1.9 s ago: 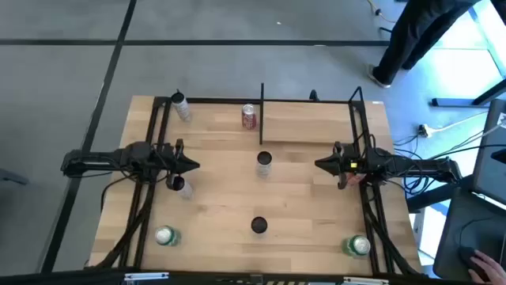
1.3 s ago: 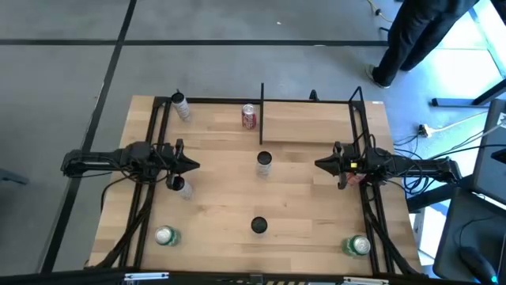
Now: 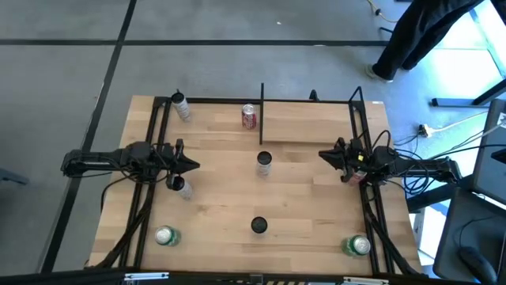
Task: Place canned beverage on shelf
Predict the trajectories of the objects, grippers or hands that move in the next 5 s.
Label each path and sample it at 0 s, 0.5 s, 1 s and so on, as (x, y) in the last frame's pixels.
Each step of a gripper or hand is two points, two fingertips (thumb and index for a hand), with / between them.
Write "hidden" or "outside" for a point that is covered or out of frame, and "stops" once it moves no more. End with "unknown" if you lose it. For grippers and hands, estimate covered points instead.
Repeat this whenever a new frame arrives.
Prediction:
white bottle with black cap: (264, 164) (264, 164) (264, 164) (264, 164) (264, 164) (264, 164) (264, 164) (271, 158) (302, 132) (316, 126) (331, 121)
robot's left gripper: (200, 166)/(200, 167) (196, 148)/(196, 148) (188, 130)/(188, 130) (197, 131)/(197, 131) stops
robot's right gripper: (319, 152)/(319, 152) (326, 134)/(326, 134) (334, 115)/(335, 114) (291, 126)/(293, 123) (268, 148)/(276, 134) (260, 165)/(265, 149) (259, 166)/(264, 152) (265, 158)/(268, 147) (310, 120)/(316, 111) (332, 105)/(338, 97) (338, 108)/(345, 101)

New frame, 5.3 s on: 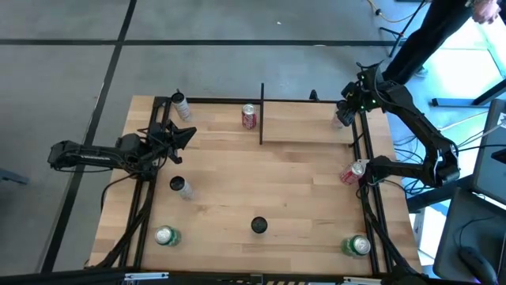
human hand on the left: (475, 16)/(482, 22) (455, 15)/(463, 20) outside outside outside outside outside (149, 3)/(145, 9) outside outside outside
robot's left gripper: (197, 129)/(197, 129) (197, 129)/(197, 129) (197, 129)/(197, 129) (197, 129)/(197, 129) (198, 131)/(198, 131) (196, 129)/(197, 130) (207, 144)/(206, 152) (222, 183)/(219, 192) (222, 200)/(219, 210) stops
robot's right gripper: (338, 111)/(345, 104) (338, 115)/(345, 106) (340, 113)/(348, 104) (339, 114)/(347, 105) (340, 115)/(349, 105) (325, 114)/(330, 107) (285, 152)/(289, 141) (266, 212)/(265, 195) (257, 228)/(256, 211) (256, 231)/(254, 213) (255, 235)/(254, 218)

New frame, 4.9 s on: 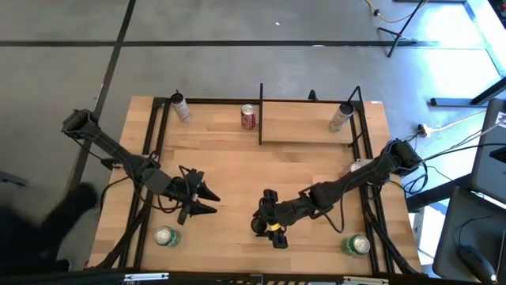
red soda can: (352, 173) (352, 173) hidden hidden hidden (352, 173) (352, 175) (354, 204) (333, 227) (316, 248) (312, 258)
robot's left gripper: (220, 201)/(218, 211) (220, 201)/(218, 211) (221, 200)/(218, 210) (222, 196)/(220, 206) (223, 191)/(221, 201) (223, 190)/(222, 200) (223, 189)/(222, 198) stops
robot's right gripper: (255, 235)/(253, 218) (256, 233)/(254, 215) (298, 195)/(302, 179) (341, 172)/(349, 162) (357, 172)/(357, 171) (358, 166)/(358, 166) (346, 171)/(346, 171) (355, 171)/(355, 171) (329, 196)/(329, 196) (308, 243)/(316, 232) (298, 258)/(308, 246)

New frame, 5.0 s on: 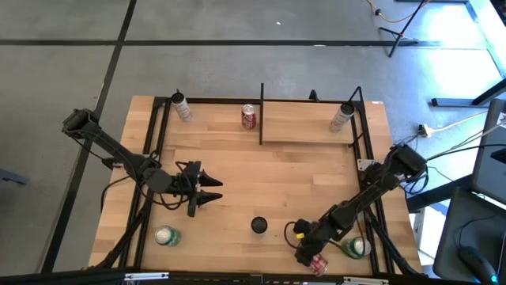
red soda can: (312, 258) (313, 259) (302, 225) (300, 195) (311, 189) (319, 194) (326, 195) (332, 194) (336, 194) hidden hidden
robot's right gripper: (298, 258)/(308, 246) (298, 254)/(306, 244) (292, 223)/(300, 212) (291, 190)/(301, 180) (305, 189)/(314, 180) (310, 199)/(321, 186) (317, 200)/(328, 185) (318, 201)/(329, 187) (338, 210)/(345, 194) (343, 206)/(348, 189) (347, 204)/(351, 187)

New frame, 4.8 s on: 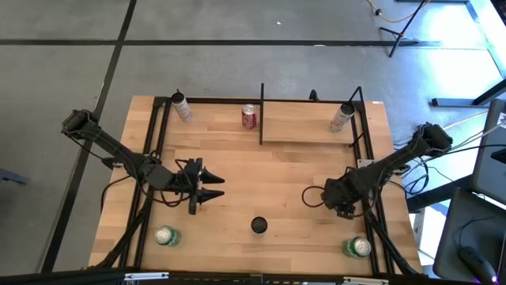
red soda can: hidden (345, 195) (335, 192) (310, 180) (305, 177) stops
robot's left gripper: (225, 182)/(225, 192) (227, 176)/(227, 186) (227, 176)/(227, 186) (227, 176)/(227, 186) (227, 177)/(227, 186) (227, 177)/(227, 186) (227, 176)/(227, 186) (228, 181)/(228, 190) (236, 208)/(234, 218) (244, 217)/(243, 227) (248, 216)/(247, 226)
robot's right gripper: (345, 205)/(349, 188) (344, 203)/(346, 187) (335, 201)/(336, 188) (307, 190)/(313, 179) (300, 183)/(307, 175) (301, 187)/(308, 177) (304, 199)/(312, 184) (311, 209)/(317, 194) (289, 220)/(293, 204) (269, 231)/(271, 212) (258, 238)/(260, 218)

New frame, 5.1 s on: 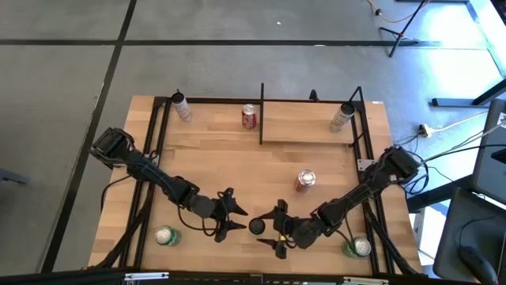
white bottle with black cap: (257, 227) (257, 227) (270, 213) (292, 189) (313, 165) (322, 154) (330, 142) (338, 131) (339, 127) (340, 125) (341, 123)
robot's left gripper: (248, 216)/(247, 226) (248, 216)/(247, 226) (248, 215)/(247, 225) (236, 206)/(234, 216) (224, 175)/(223, 185) (230, 157)/(232, 166) (233, 142)/(236, 149) (235, 145)/(237, 154) stops
robot's right gripper: (256, 236)/(258, 217) (253, 235)/(257, 215) (251, 235)/(254, 219) (262, 221)/(265, 207) (310, 164)/(316, 153) (344, 143)/(352, 134) (344, 136)/(353, 129) (337, 125)/(347, 120) (334, 125)/(342, 119) (338, 121)/(346, 115) (339, 122)/(351, 113)

